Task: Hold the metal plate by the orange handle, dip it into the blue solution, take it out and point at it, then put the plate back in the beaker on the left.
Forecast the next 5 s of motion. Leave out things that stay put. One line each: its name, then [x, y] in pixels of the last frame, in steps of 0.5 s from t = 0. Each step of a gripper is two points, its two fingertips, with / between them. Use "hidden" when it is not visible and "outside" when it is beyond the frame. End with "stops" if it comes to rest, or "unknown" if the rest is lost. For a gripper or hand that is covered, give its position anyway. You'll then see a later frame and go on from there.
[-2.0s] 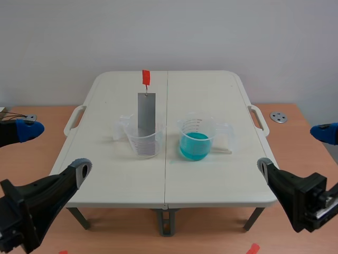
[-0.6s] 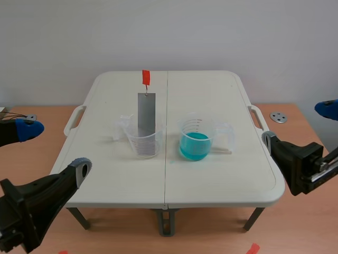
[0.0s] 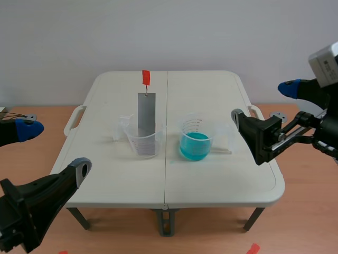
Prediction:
metal plate with orange handle: [146, 120] [146, 120] [146, 120] [146, 120] [146, 120] [146, 120] [146, 120] [145, 119] [143, 119] [140, 115] [139, 101]
robot's left gripper: [39, 131]/[82, 159] [59, 144]/[59, 144] [40, 251]/[40, 251] outside outside outside stops
robot's right gripper: [240, 112]/[283, 89] [210, 100]/[248, 83] [183, 86]/[219, 73] [160, 81]/[193, 70] [137, 88]/[168, 77] [123, 82]/[155, 72] [118, 84]/[146, 75] [124, 82]/[142, 77] [129, 79]/[136, 76] [127, 75]/[128, 74] [136, 60]/[137, 59]

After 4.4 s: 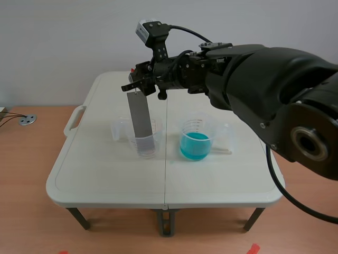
metal plate with orange handle: [140, 117] [139, 104] [138, 91] [139, 71] [184, 62] [211, 59] [212, 67] [212, 71] stops
robot's left gripper: outside outside outside outside outside [26, 183]/[26, 183] [82, 129]/[82, 129] [134, 119]/[134, 119] [157, 112]/[157, 112] [186, 115]/[186, 115] [188, 115]/[188, 115]
robot's right gripper: [131, 76]/[132, 75] [134, 68]/[135, 67] [128, 41]/[129, 41] [140, 23]/[140, 22] outside [220, 13]/[220, 13] [220, 20]/[221, 19] stops

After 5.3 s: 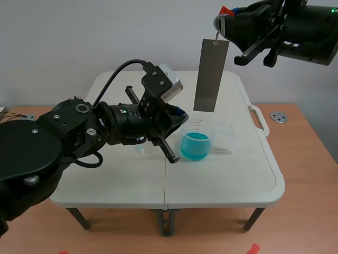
metal plate with orange handle: [211, 70] [211, 71] [208, 75] [199, 92] [201, 99] [202, 109] [207, 118] [204, 121] stops
robot's left gripper: [184, 116]/[184, 116] [106, 137]/[106, 137] outside outside outside outside stops
robot's right gripper: [220, 20]/[221, 19] [220, 20]/[221, 20] [218, 23]/[219, 22] [209, 47]/[210, 46] [210, 55]/[211, 55] [210, 73]/[211, 73] [216, 86]/[216, 85] [212, 90]/[212, 90] [208, 91]/[208, 90] stops

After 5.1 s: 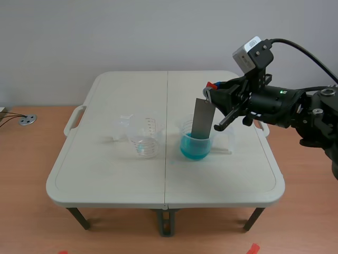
metal plate with orange handle: [202, 121] [202, 121] [202, 120] [201, 117] [201, 110] [200, 101] [201, 88] [199, 77] [201, 71] [206, 65] [206, 66]
robot's left gripper: outside outside outside outside outside outside outside outside outside [49, 123]/[49, 123] [122, 102]/[122, 102]
robot's right gripper: [208, 91]/[208, 90] [208, 90]/[208, 90] [208, 90]/[208, 90] [208, 83]/[208, 82] [207, 74]/[208, 74] [204, 66]/[205, 65] [205, 45]/[206, 45] [203, 28]/[204, 28] [207, 17]/[208, 16] [211, 14]/[212, 13] [211, 14]/[212, 13]

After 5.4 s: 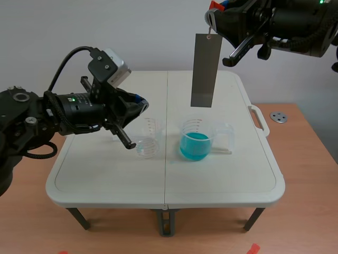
metal plate with orange handle: [205, 66] [205, 66] [204, 66] [204, 66] [204, 66] [204, 66] [198, 60] [190, 51] [157, 49] [132, 55] [126, 64]
robot's left gripper: [145, 104]/[145, 104] [167, 101]/[167, 101] [175, 104]/[175, 104] [170, 104]/[170, 104] [95, 93]/[95, 93] [18, 157]/[18, 157] outside outside outside outside outside
robot's right gripper: [211, 14]/[212, 13] [211, 14]/[212, 13] [211, 14]/[212, 13] [211, 14]/[212, 13] [211, 14]/[212, 13] [211, 14]/[212, 13] [211, 14]/[212, 13] outside outside outside [119, 10]/[120, 9]

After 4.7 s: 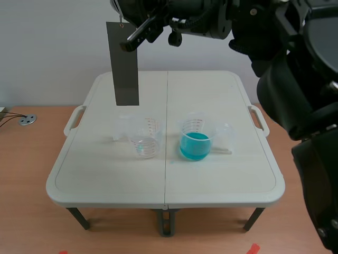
metal plate with orange handle: [124, 59] [127, 67] [130, 74] [135, 82] [139, 93] [142, 105] [144, 115] [144, 119] [143, 123] stops
robot's right gripper: outside [120, 12]/[121, 11] [123, 22]/[124, 22] [128, 35]/[129, 34] [134, 51]/[134, 50] [139, 67]/[140, 66] [143, 78]/[144, 77] [147, 83]/[148, 83] [140, 89]/[141, 89] [140, 87]/[141, 86] [142, 89]/[148, 85]

